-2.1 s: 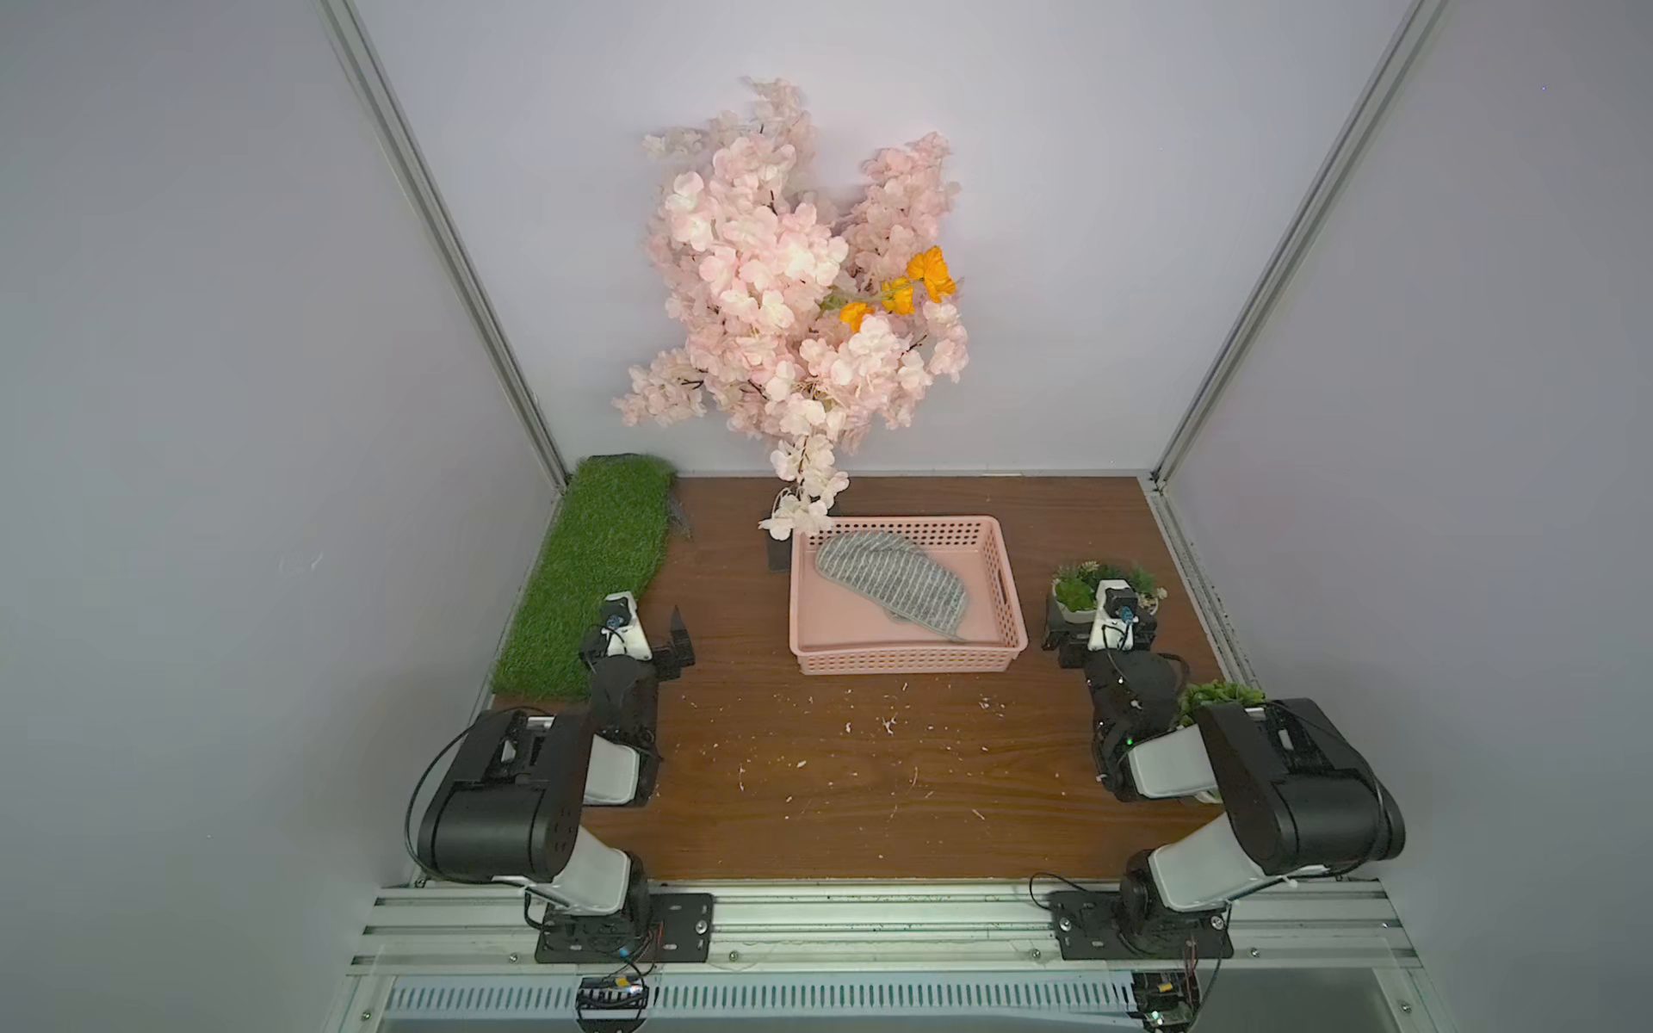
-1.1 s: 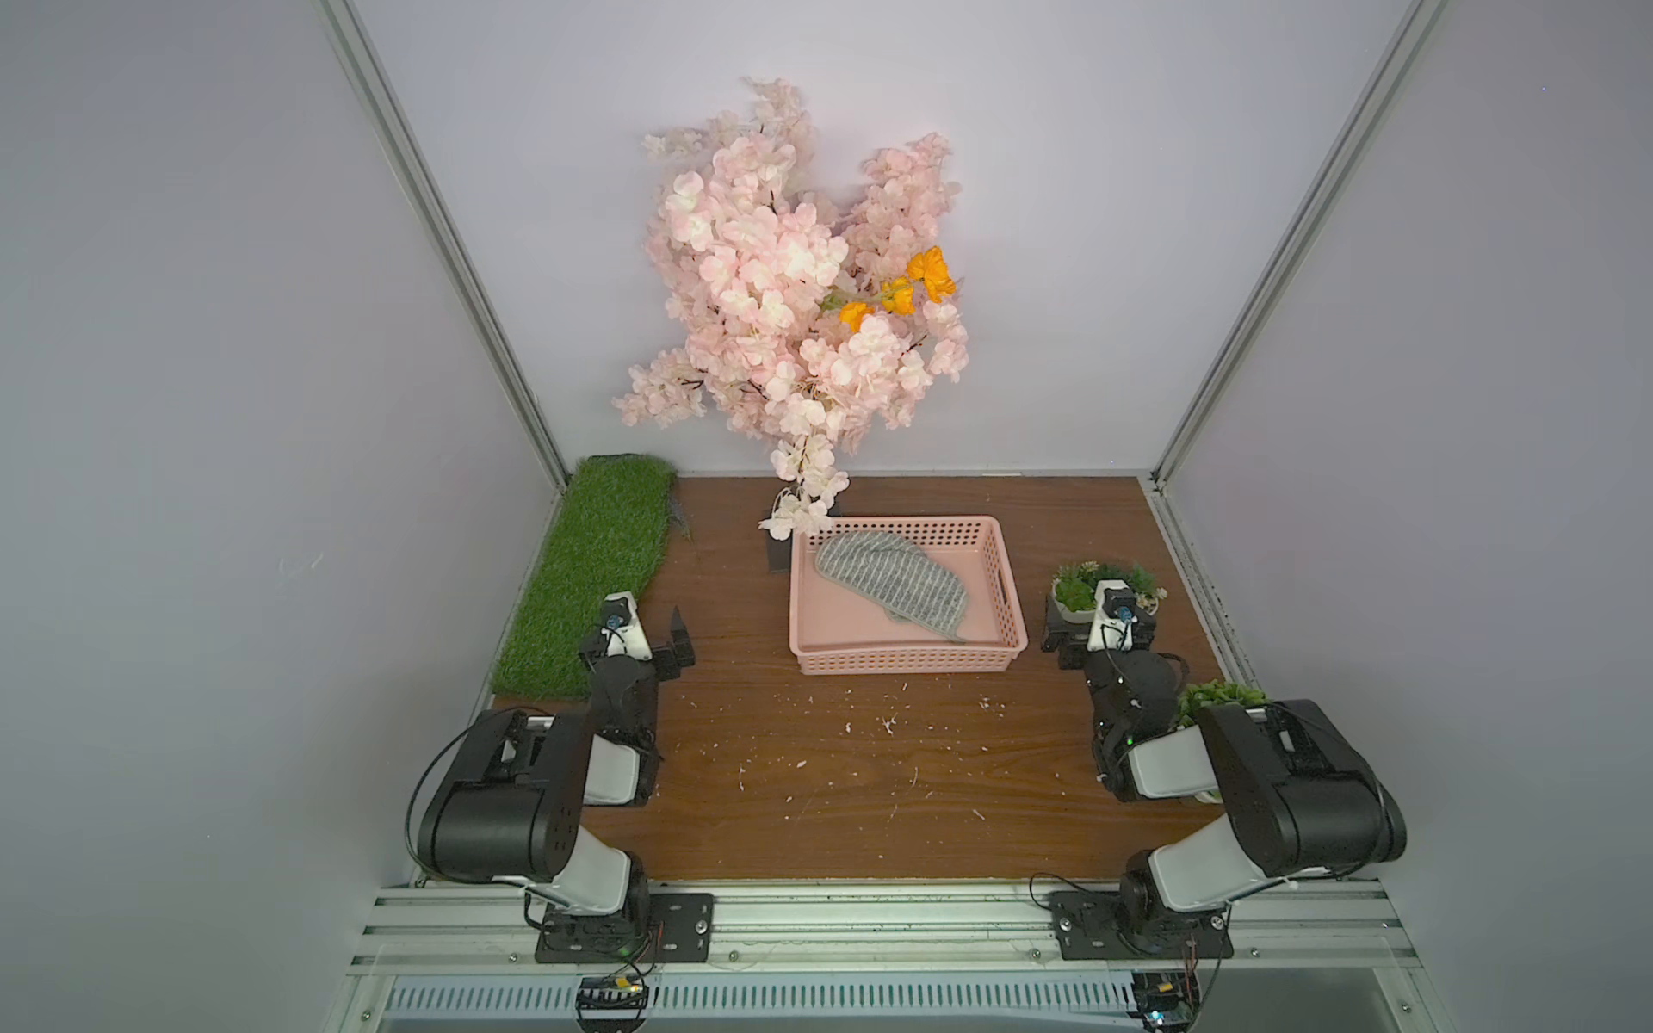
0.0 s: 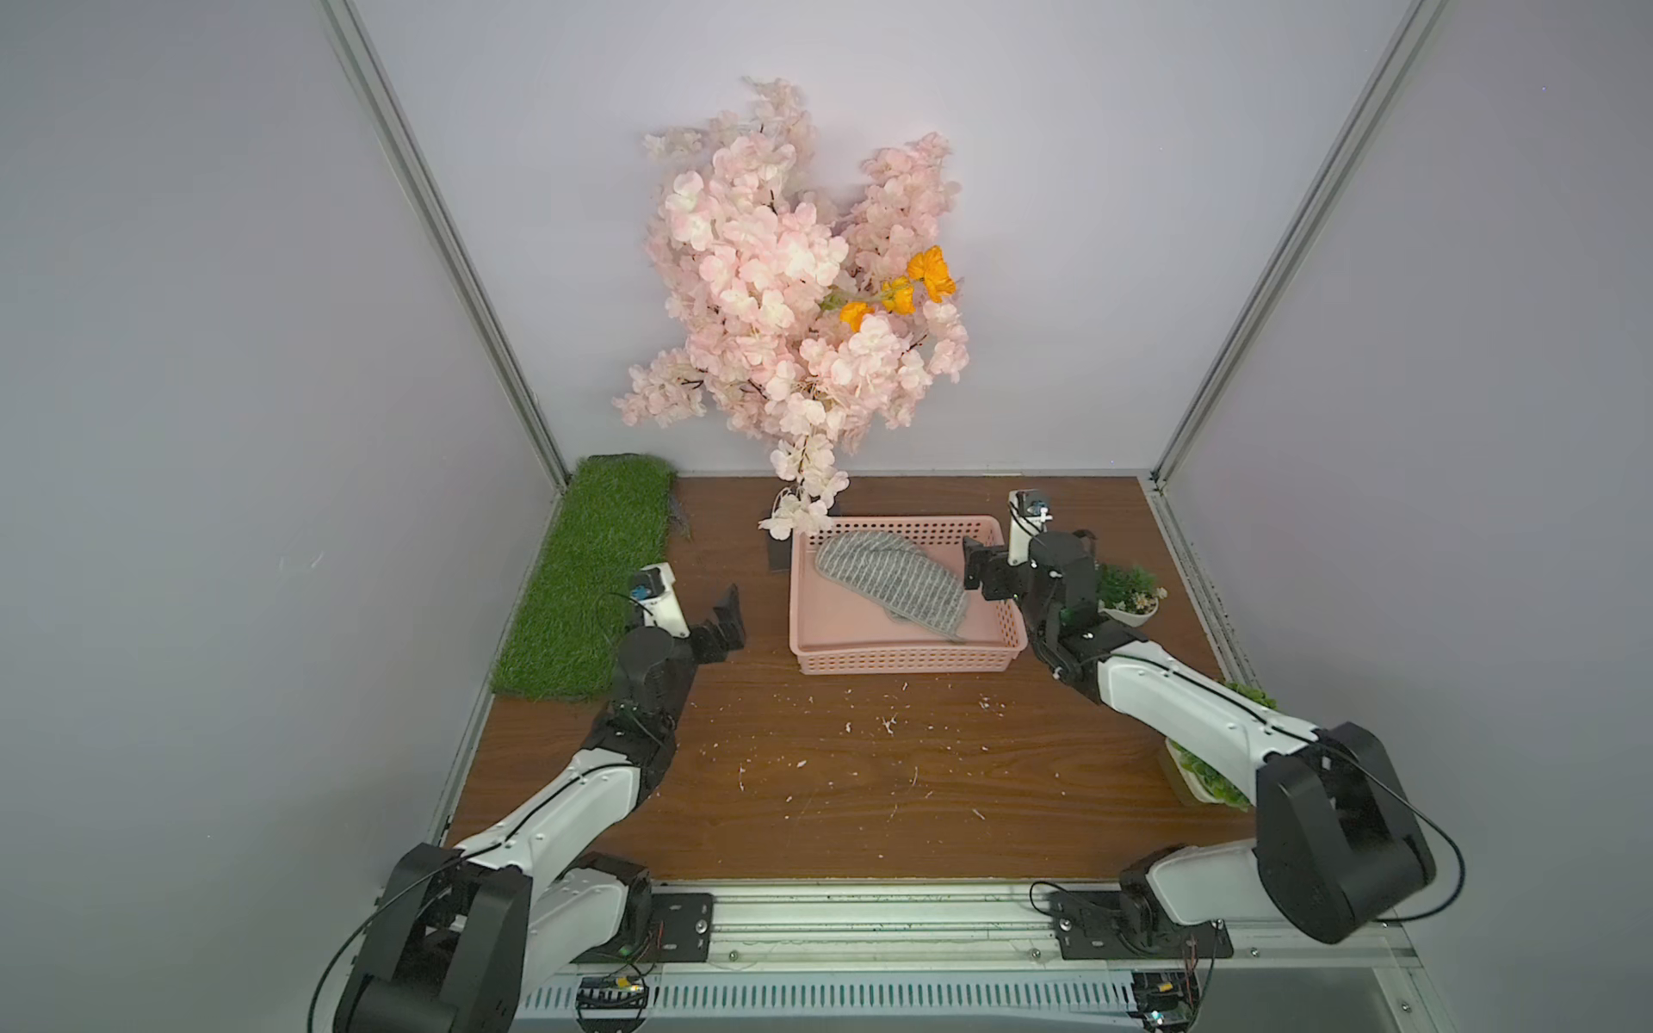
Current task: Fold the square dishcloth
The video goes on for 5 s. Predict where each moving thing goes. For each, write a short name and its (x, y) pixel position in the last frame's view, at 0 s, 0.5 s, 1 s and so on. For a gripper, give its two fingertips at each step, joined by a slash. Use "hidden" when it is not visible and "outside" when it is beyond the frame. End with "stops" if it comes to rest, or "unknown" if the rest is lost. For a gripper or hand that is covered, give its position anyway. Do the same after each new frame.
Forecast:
grey striped dishcloth: (894, 576) (894, 576) (894, 576) (901, 576) (908, 576) (907, 601) (880, 707) (899, 733) stops
pink plastic basket: (904, 594) (904, 594) (904, 594) (904, 594) (904, 594) (904, 594) (904, 594) (904, 594) (904, 593) (907, 585) (920, 560)
robot's left gripper: (673, 597)/(733, 588) (727, 621)/(784, 614) (748, 634)/(801, 631) (779, 646)/(817, 644) (797, 625)/(833, 623) (775, 611)/(822, 608) (748, 635)/(799, 629) (795, 706)/(837, 711) (824, 696)/(858, 703) (847, 667)/(879, 679) (887, 648)/(912, 661)
robot's right gripper: (968, 538)/(1028, 536) (918, 575)/(965, 570) (919, 588)/(958, 585) (952, 551)/(958, 551) (958, 510)/(958, 510) (941, 557)/(941, 557) (911, 678)/(918, 675) (934, 714)/(971, 705) (977, 690)/(1013, 694) (975, 674)/(1003, 684) (989, 661)/(1016, 673)

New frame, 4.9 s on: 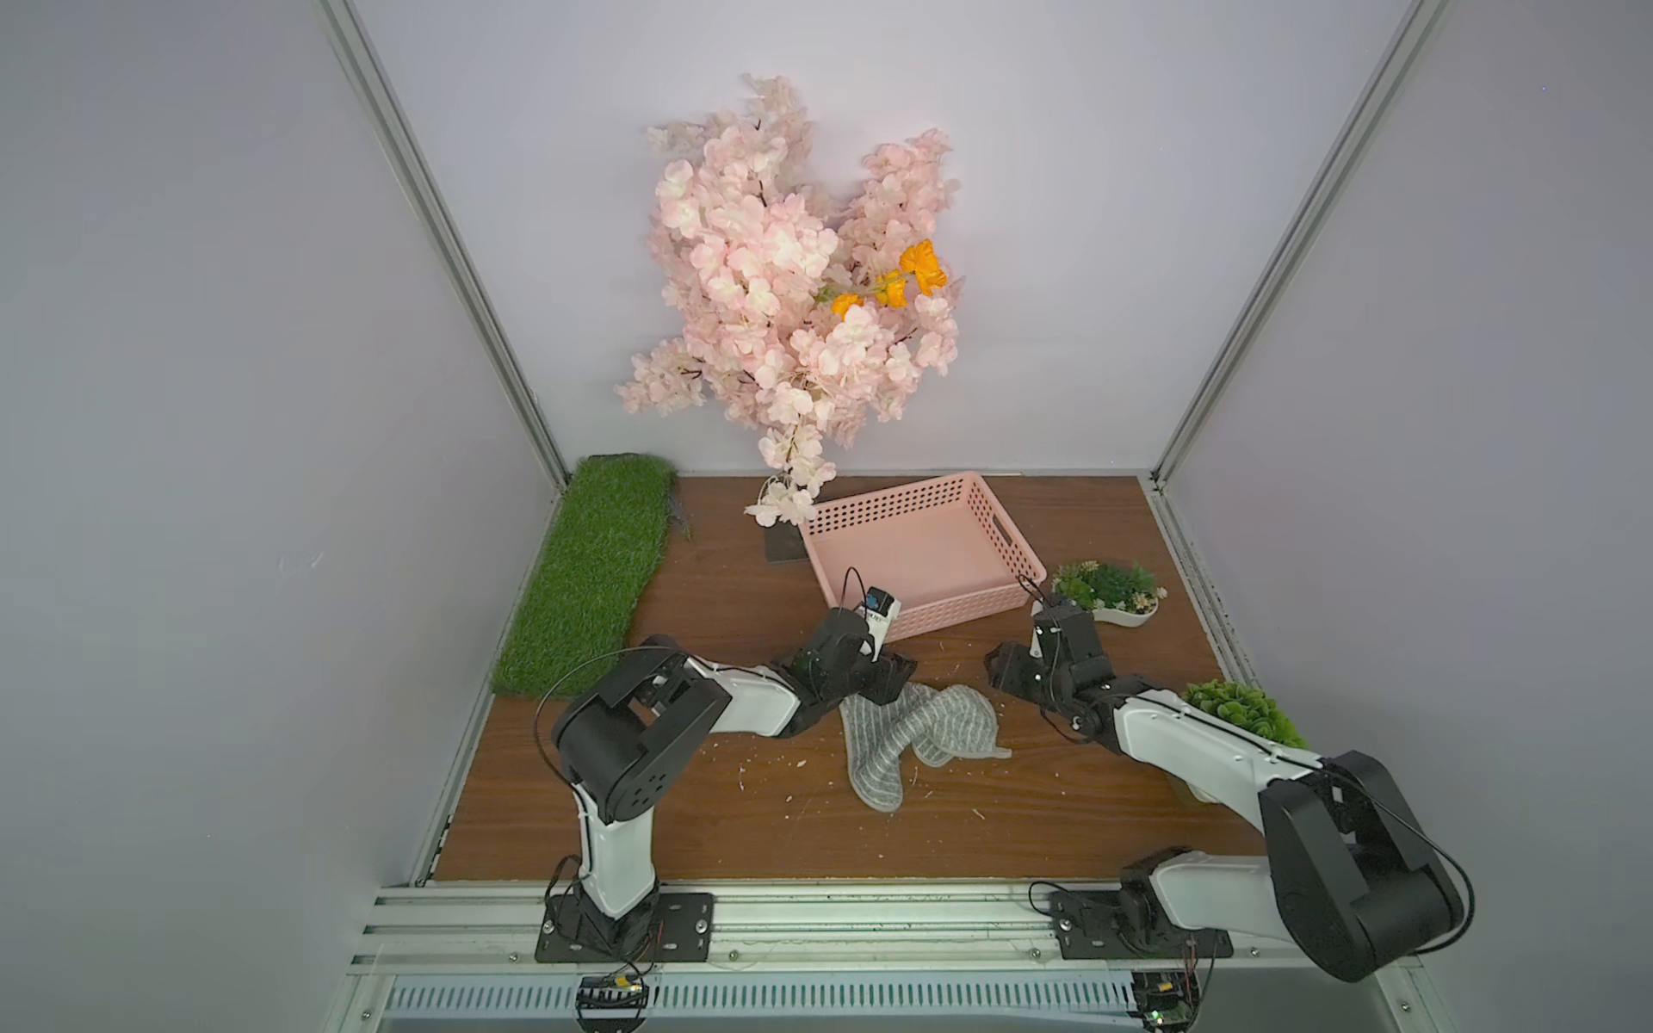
grey striped dishcloth: (909, 733) (903, 733) (897, 733) (891, 733) (883, 733) (874, 733) (870, 733) (883, 695) (900, 689) (918, 704) (936, 720)
robot's left gripper: (885, 648)/(912, 662) (853, 668)/(887, 680) (850, 694)/(867, 700) (815, 700)/(815, 700) (797, 710)/(797, 710) (793, 714)/(793, 714) (792, 713)/(792, 713) (793, 670)/(793, 670) (802, 642)/(802, 642) (787, 734)/(815, 739) (827, 685)/(861, 695)
robot's right gripper: (988, 659)/(1015, 671) (1005, 676)/(1033, 686) (978, 745)/(1009, 754) (976, 714)/(1006, 721) (953, 754)/(984, 757) (956, 738)/(992, 742) (966, 731)/(966, 731) (981, 651)/(981, 651) (1037, 622)/(1037, 622) (1049, 676)/(1049, 676) (1051, 650)/(1051, 650)

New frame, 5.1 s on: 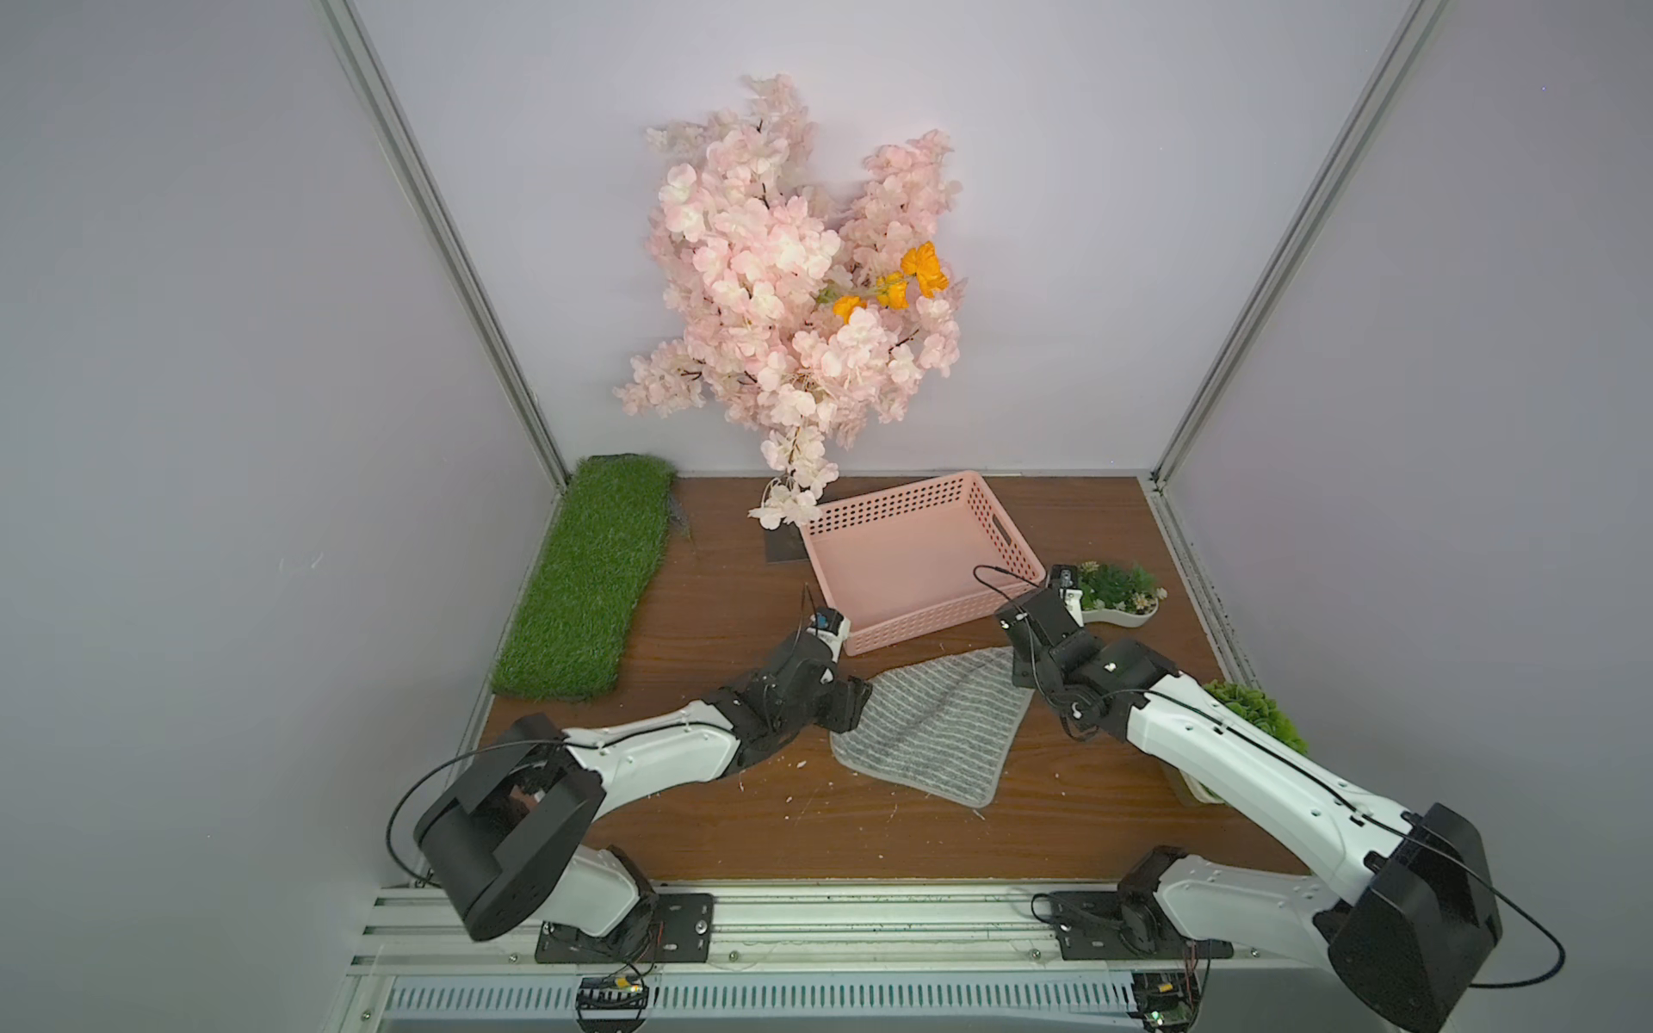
grey striped dishcloth: (940, 723) (958, 718) (982, 739) (976, 733) (966, 730) (928, 720) (930, 731) stops
robot's left gripper: (838, 677)/(871, 689) (870, 714)/(885, 722) (895, 741)/(924, 763) (909, 647)/(940, 660) (931, 690)/(939, 695) (890, 678)/(893, 680) (926, 744)/(945, 770) (914, 676)/(942, 700) (907, 665)/(935, 690) (909, 687)/(931, 714) (920, 689)/(933, 705)
robot's right gripper: (1050, 646)/(1050, 646) (1068, 643)/(1068, 643) (1052, 638)/(1052, 638) (1039, 615)/(1039, 615) (1039, 619)/(1039, 619) (1011, 641)/(1012, 641) (1020, 670)/(1020, 670) stops

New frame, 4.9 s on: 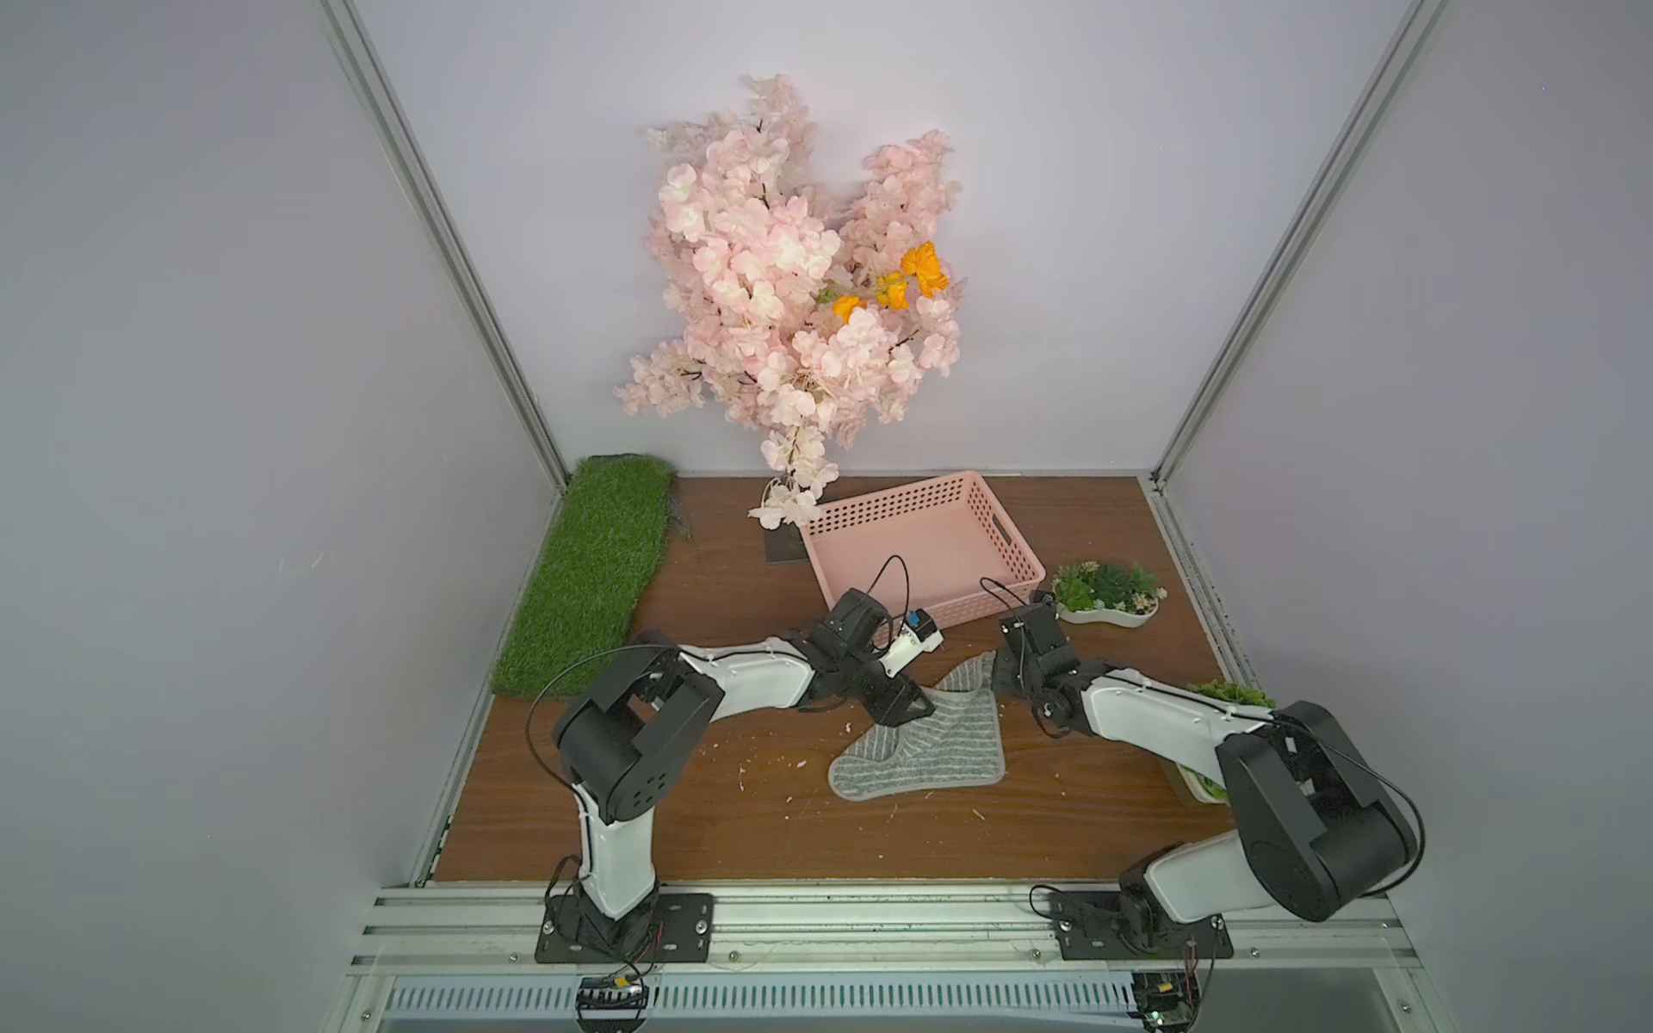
grey striped dishcloth: (932, 741) (932, 739) (925, 723) (918, 707) (909, 705) (907, 707) (908, 717) (912, 731) (911, 733) (909, 742) (906, 747)
robot's left gripper: (917, 690)/(932, 709) (927, 691)/(929, 694) (899, 648)/(899, 648) (852, 638)/(852, 638) (825, 653)/(825, 653) (829, 637)/(829, 637) (830, 671)/(830, 671) (837, 717)/(837, 717) (838, 732)/(838, 732) (836, 754)/(836, 754) (842, 769)/(842, 769)
robot's right gripper: (1015, 665)/(1015, 665) (1015, 665)/(1015, 665) (1026, 651)/(1026, 651) (1013, 616)/(1013, 616) (986, 612)/(986, 612) (981, 620)/(981, 620) (985, 642)/(985, 642) (992, 664)/(992, 664) (1008, 681)/(1008, 681) (999, 701)/(999, 701) (999, 708)/(999, 708)

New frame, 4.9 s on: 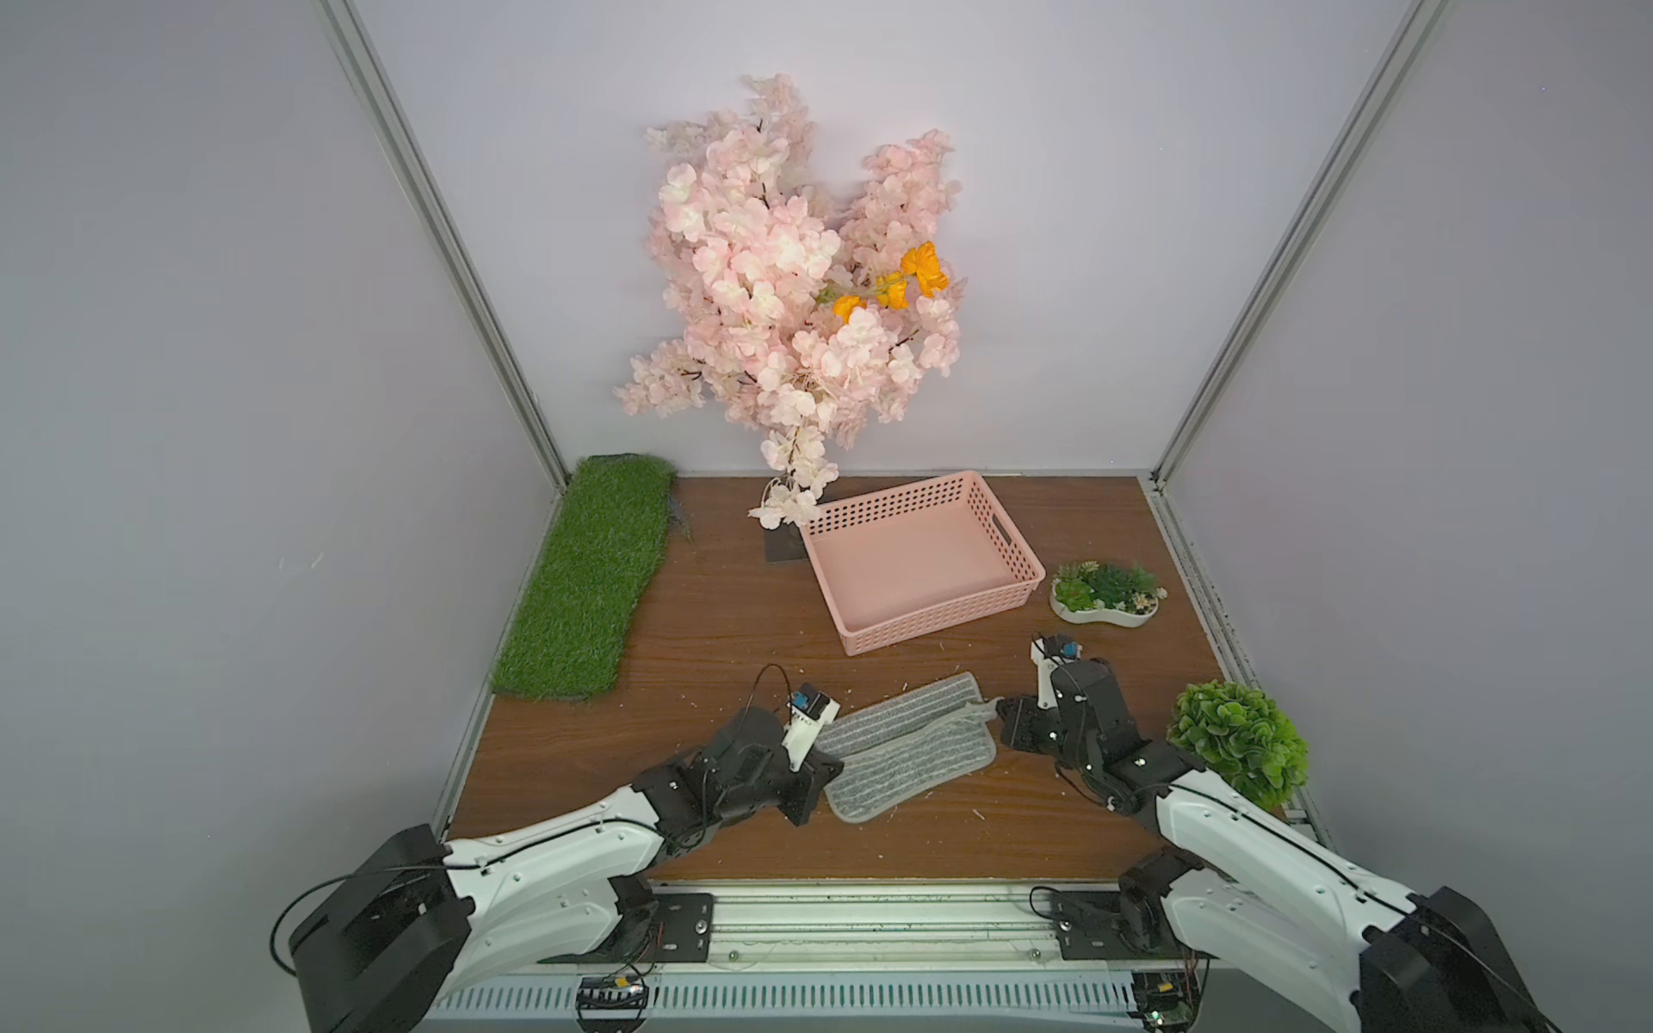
grey striped dishcloth: (907, 746) (905, 750) (907, 758) (907, 762) (907, 762) (905, 760) (896, 748) (890, 741) (884, 739) stops
robot's left gripper: (841, 766)/(841, 766) (841, 768)/(841, 768) (852, 813)/(854, 816) (845, 818)/(855, 828) (873, 756)/(883, 763) (848, 809)/(856, 814) (821, 769)/(827, 771) (816, 714)/(824, 716) (831, 723)/(838, 725) (809, 716)/(819, 718) (788, 691)/(810, 689)
robot's right gripper: (999, 707)/(999, 707) (1004, 706)/(1004, 706) (1004, 718)/(1005, 718) (1008, 724)/(1032, 732) (997, 691)/(1008, 694) (971, 750)/(979, 752) (969, 738)/(976, 740) (937, 675)/(942, 676) (927, 686)/(930, 687) (939, 688)/(940, 688) (937, 666)/(941, 667)

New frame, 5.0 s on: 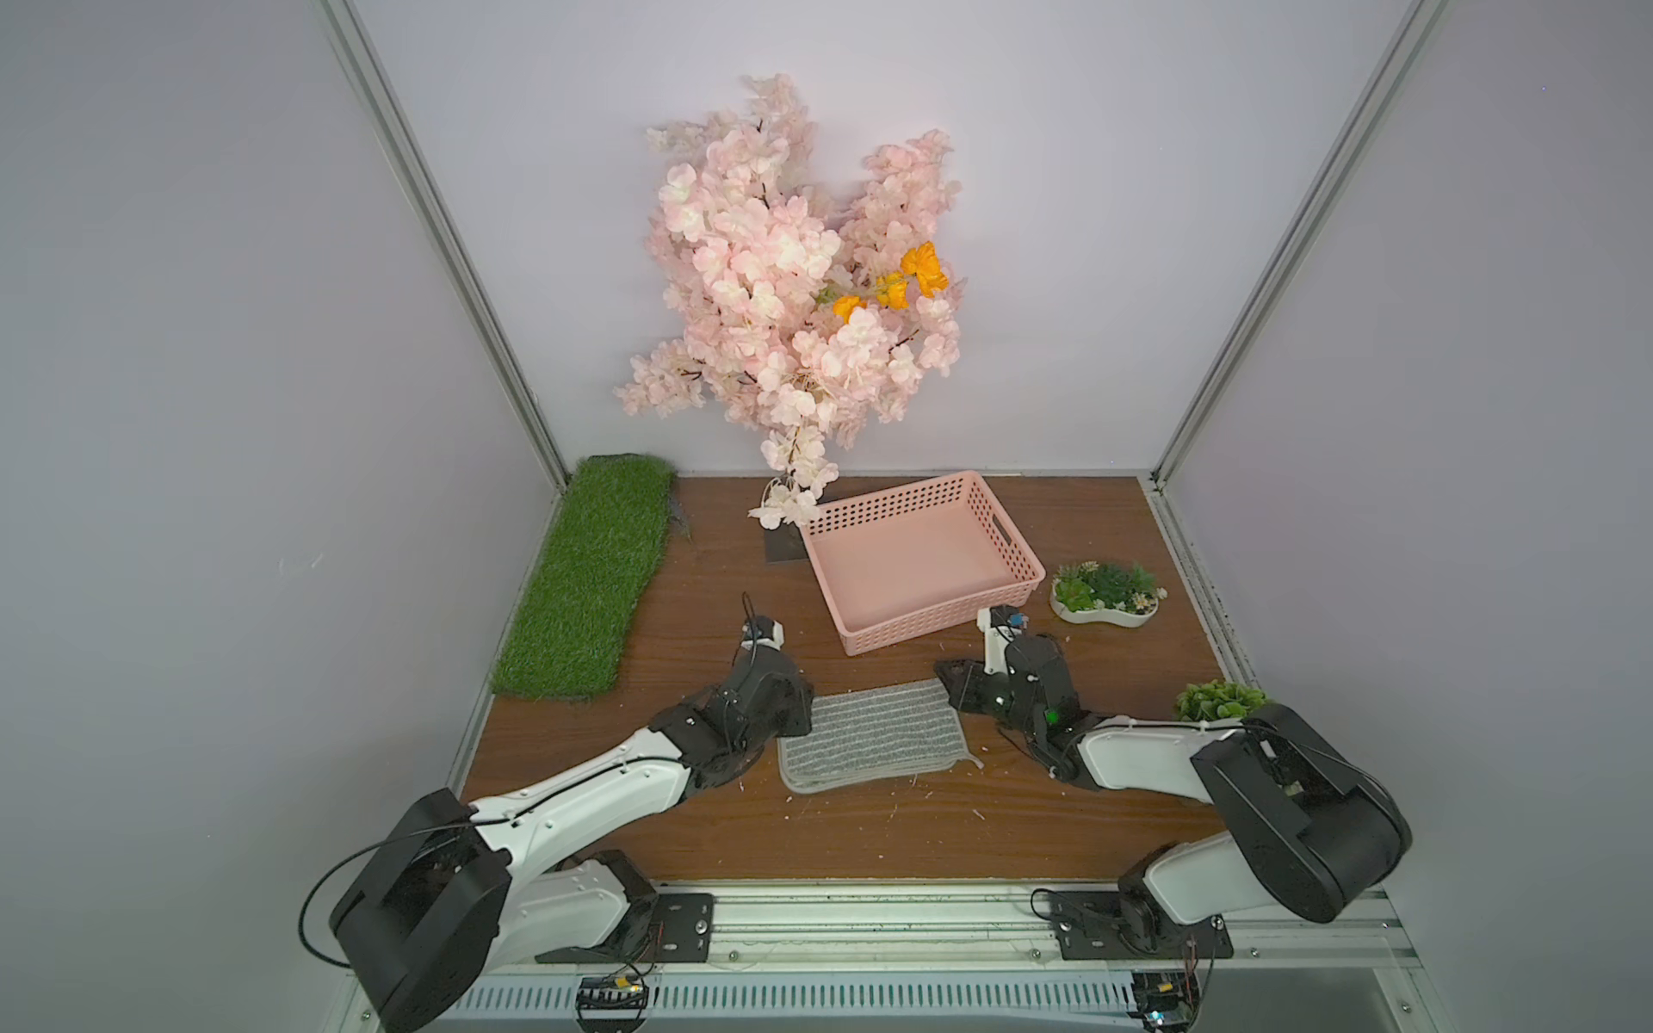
robot's left gripper: (788, 691)/(810, 689) (758, 754)/(789, 746) (769, 759)/(797, 752) (786, 751)/(790, 750) (769, 739)/(769, 739) (784, 702)/(784, 702) (829, 675)/(829, 675) (870, 690)/(870, 690) (882, 700)/(882, 700) (906, 703)/(906, 703) (920, 702)/(920, 702)
robot's right gripper: (937, 666)/(941, 667) (952, 661)/(960, 663) (965, 673)/(974, 675) (974, 670)/(983, 672) (953, 693)/(964, 695) (927, 709)/(937, 710) stops

